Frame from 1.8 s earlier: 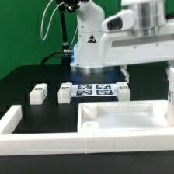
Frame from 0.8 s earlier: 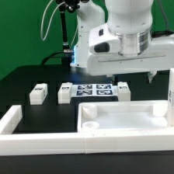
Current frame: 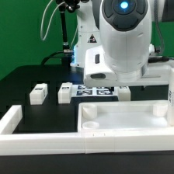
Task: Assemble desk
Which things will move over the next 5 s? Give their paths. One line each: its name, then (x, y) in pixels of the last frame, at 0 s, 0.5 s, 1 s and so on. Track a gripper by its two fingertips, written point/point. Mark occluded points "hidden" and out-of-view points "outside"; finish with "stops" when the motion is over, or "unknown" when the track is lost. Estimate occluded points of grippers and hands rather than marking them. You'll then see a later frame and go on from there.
white desk leg: (123, 92) (123, 92) (123, 92) (121, 91) (114, 78) (112, 71) (113, 54) (114, 65) (108, 71) (102, 77) (96, 86)
gripper: (114, 90)/(140, 89) (110, 96)/(134, 96) (113, 97)/(129, 97) (116, 97)/(126, 97) (112, 79)/(124, 79) (104, 73)/(116, 73) (103, 48)/(117, 47) (105, 51)/(120, 49) (102, 48)/(118, 46) (94, 58)/(110, 57) (88, 66)/(103, 66)

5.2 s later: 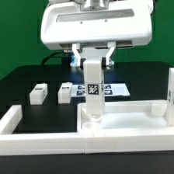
white desk leg: (94, 89) (98, 76) (94, 81) (90, 86) (89, 88) (88, 89) (88, 92) (89, 94) (89, 97) (89, 97) (88, 97)
gripper: (86, 68)/(102, 68) (87, 56)/(104, 55) (88, 53)/(105, 52) (80, 61)/(97, 61) (84, 67)/(100, 67) (82, 67)/(98, 67) (78, 67)/(94, 67) (83, 71)/(100, 72) (83, 74)/(99, 74) (77, 74)/(97, 75) (69, 74)/(105, 76)

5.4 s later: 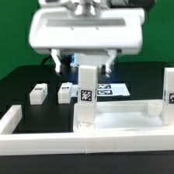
white desk leg: (87, 97) (85, 96) (85, 96) (87, 96) (91, 96) (92, 97) (92, 97) (92, 97) stops
white desk top: (123, 119) (123, 119) (123, 119) (125, 119) (127, 119) (127, 119) (127, 119) (127, 119) (127, 119) (127, 119) (129, 119)
gripper: (66, 75)/(102, 76) (58, 68)/(94, 65) (69, 77)/(105, 74) (79, 77)/(96, 76) (81, 77)/(92, 78) (86, 77)/(89, 80) (84, 77)/(110, 81) (77, 79)/(112, 79) (80, 81)/(104, 80) (83, 81)/(94, 82) (85, 81)/(87, 84)

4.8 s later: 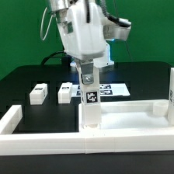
gripper: (84, 81)/(88, 83) (82, 80)/(92, 84) (76, 83)/(103, 84) (79, 84)/(107, 83) (84, 83)/(97, 84) (87, 84)/(89, 87) (82, 82)/(99, 85) (79, 83)/(110, 83) (75, 87)/(106, 81) (80, 85)/(95, 85) (85, 84)/(90, 87)

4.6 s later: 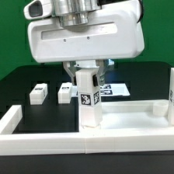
gripper: (81, 85)/(95, 85) (87, 84)/(90, 87) (83, 82)/(99, 87) (77, 86)/(109, 86) (74, 88)/(109, 86) (83, 87)/(98, 88) (88, 87)/(93, 90) (89, 86)/(96, 91) (82, 85)/(108, 88) (74, 86)/(110, 84) (82, 86)/(100, 86)

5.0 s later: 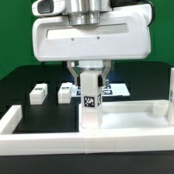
gripper: (82, 86)/(100, 86) (82, 85)/(92, 87) (87, 85)/(88, 88) (89, 85)/(90, 88) (82, 85)/(104, 87) (77, 90)/(112, 88) (84, 90)/(101, 90) (87, 89)/(96, 91) (95, 90)/(94, 94) (97, 90)/(93, 95) (109, 72)/(103, 78)

